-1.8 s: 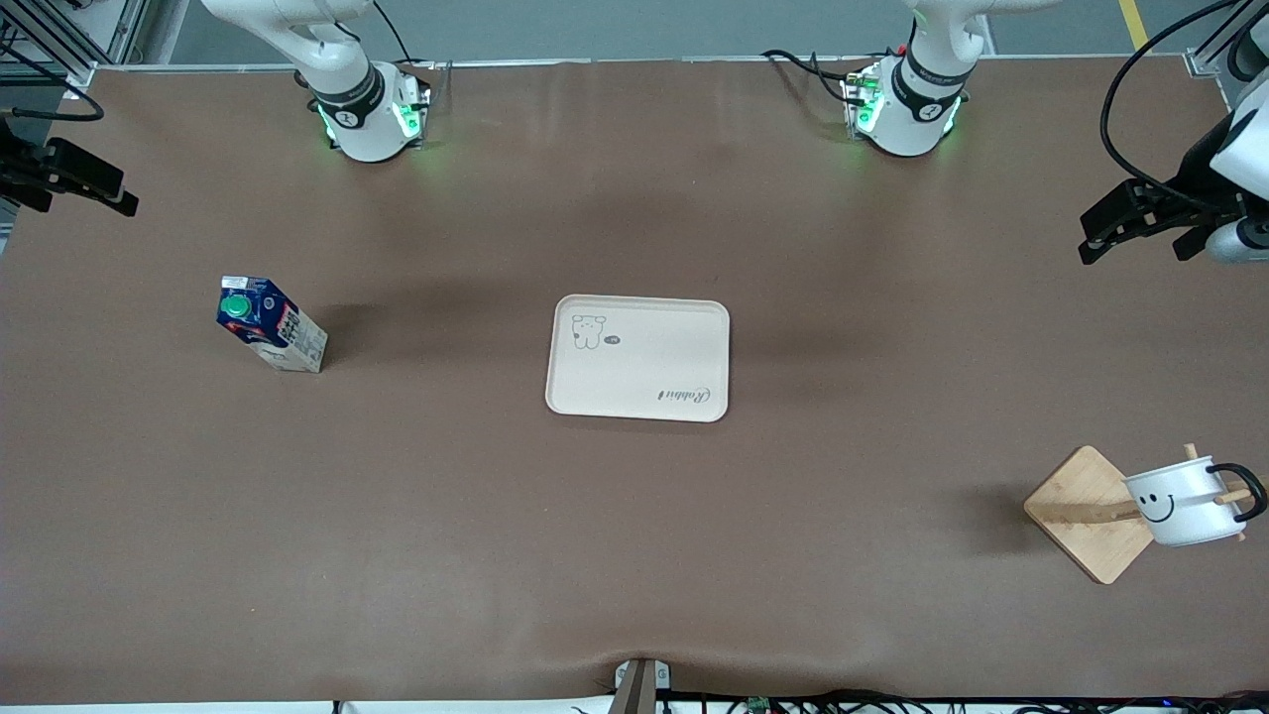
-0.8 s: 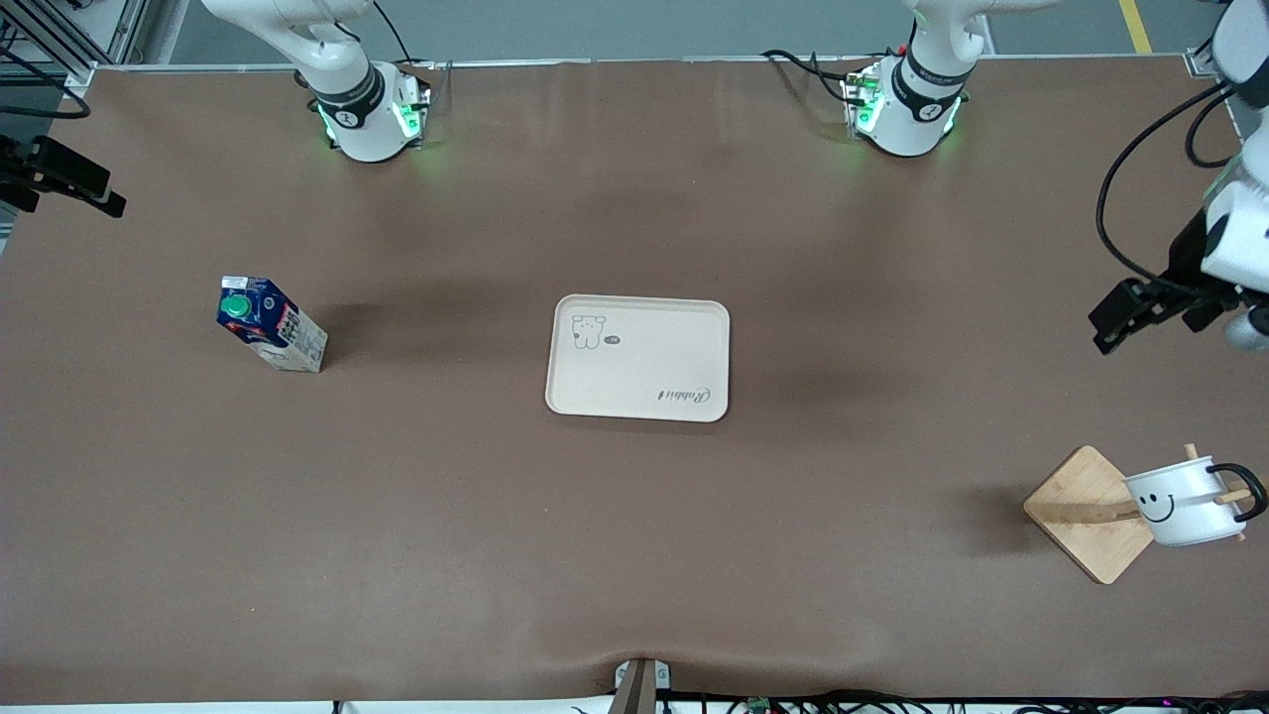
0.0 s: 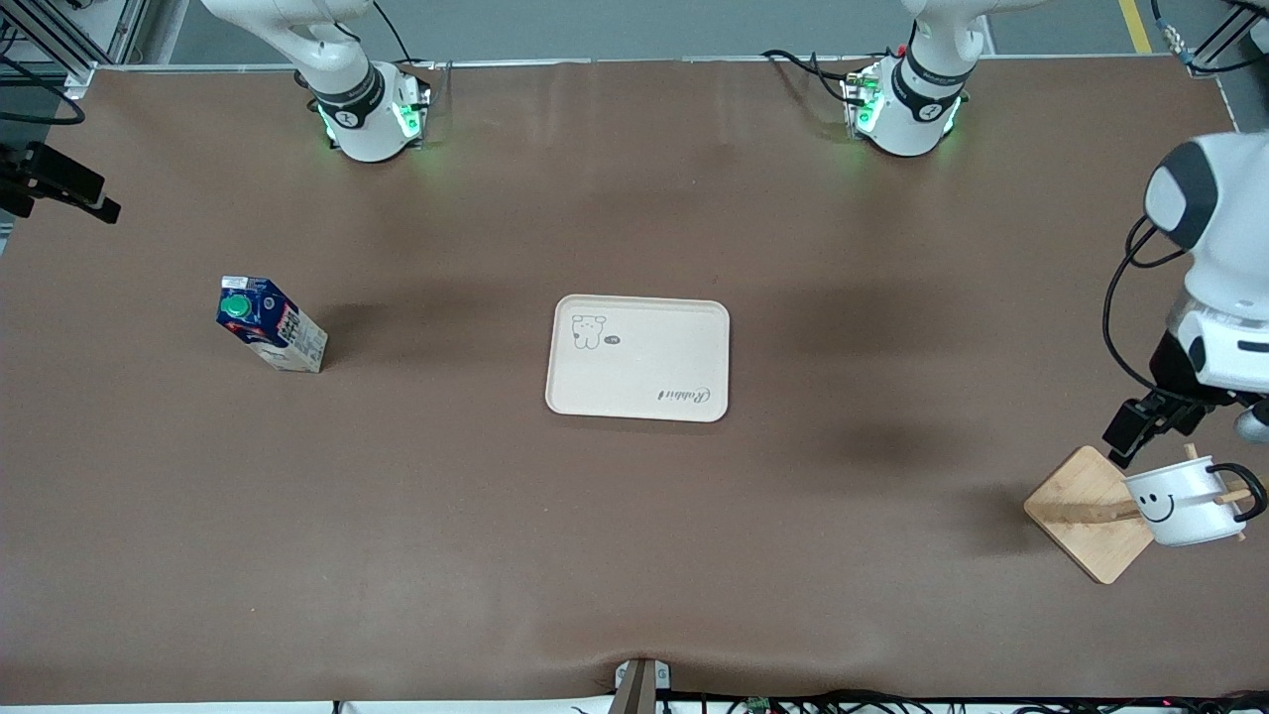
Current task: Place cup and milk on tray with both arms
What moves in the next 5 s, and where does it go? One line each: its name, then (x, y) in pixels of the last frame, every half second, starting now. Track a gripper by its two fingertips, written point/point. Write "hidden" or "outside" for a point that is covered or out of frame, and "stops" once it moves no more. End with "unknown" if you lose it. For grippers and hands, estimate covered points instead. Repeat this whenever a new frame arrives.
white smiley cup: (1190, 502) (1190, 502) (1192, 505) (1194, 508) (1197, 516) (1201, 528) (1187, 524) (1095, 485) (940, 437) (789, 385) (716, 337)
robot's left gripper: (1120, 464)/(1176, 433) (1109, 499)/(1161, 472) (1102, 506)/(1154, 485) (1121, 507)/(1144, 497) (1135, 508)/(1142, 506) (1134, 513)/(1140, 511) (1119, 507)/(1125, 505) (1056, 465)/(1063, 463) (893, 400)/(899, 399) (748, 356)/(754, 356) (673, 314)/(678, 314)
robot's right gripper: (33, 209)/(114, 215) (29, 209)/(110, 216) (32, 213)/(112, 220) (33, 214)/(114, 220) (33, 214)/(113, 220) (33, 214)/(113, 220) (32, 214)/(112, 220) (31, 214)/(111, 221) (29, 216)/(109, 223) (29, 229)/(108, 238) (69, 272)/(142, 282)

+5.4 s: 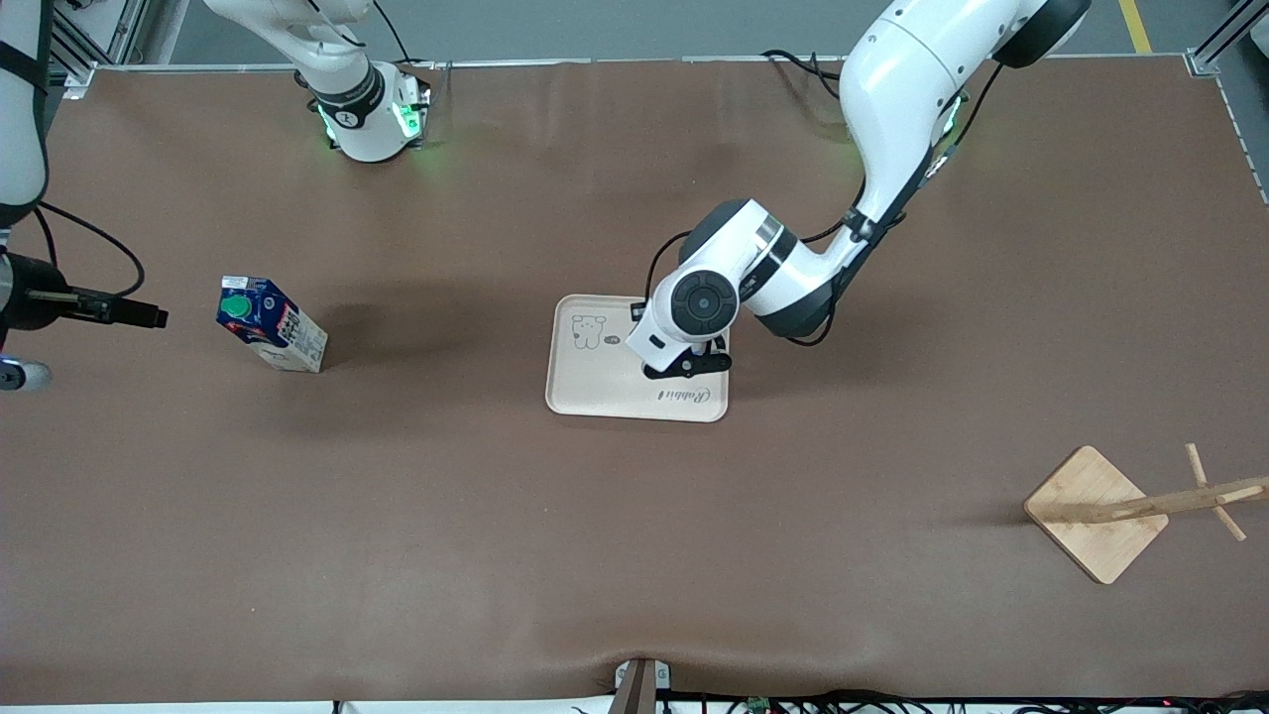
blue and white milk carton: (272, 323) (272, 323) (272, 323) (272, 323) (272, 323) (274, 320) (280, 312) (285, 305) (355, 314) (474, 337) (547, 340)
robot's left gripper: (663, 306)/(668, 306) (666, 295)/(671, 294) (674, 287)/(679, 287) (666, 291)/(686, 288) (653, 300)/(709, 294) (770, 353)/(836, 337) (935, 357)/(1010, 336) (1010, 316)/(1098, 299) (1076, 254)/(1167, 242) (1082, 222)/(1172, 209) (1066, 228)/(1155, 217)
robot's right gripper: (94, 307)/(162, 319) (168, 318)/(227, 327) (190, 302)/(248, 309) (198, 303)/(255, 305) (209, 301)/(263, 303) (224, 296)/(267, 298) (215, 273)/(252, 275) (195, 269)/(235, 266) (306, 285)/(348, 283) (457, 302)/(499, 309) (511, 319)/(551, 326)

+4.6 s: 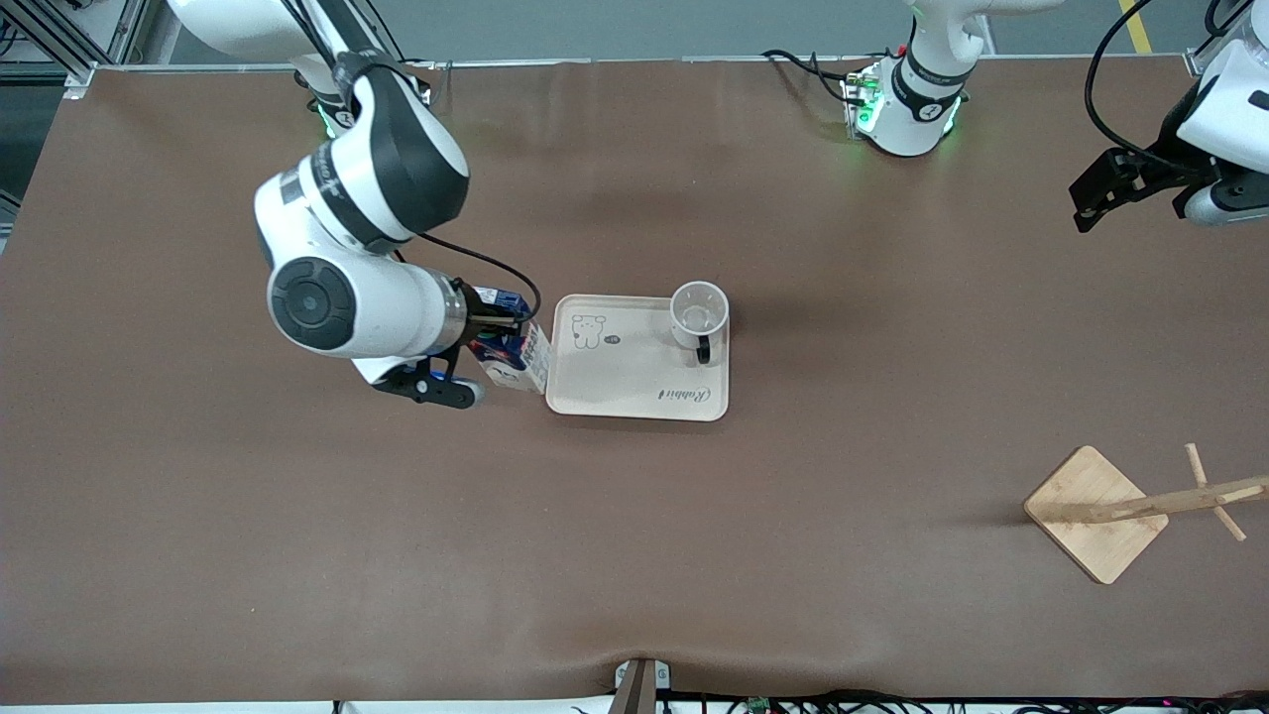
blue and white milk carton: (508, 343) (563, 339) (580, 336) (588, 334) stops
robot's left gripper: (1081, 226)/(1171, 213) (1060, 227)/(1147, 218) (1051, 226)/(1138, 218) (1053, 230)/(1141, 222) (1049, 236)/(1136, 228) (1043, 235)/(1130, 228) stops
robot's right gripper: (476, 312)/(518, 320) (529, 317)/(568, 323) (556, 316)/(595, 318) (560, 316)/(598, 318) (549, 315)/(606, 318) (540, 313)/(598, 318) (512, 308)/(574, 312) (425, 299)/(490, 307) (307, 302)/(368, 322) (122, 275)/(176, 307) (23, 233)/(93, 251)

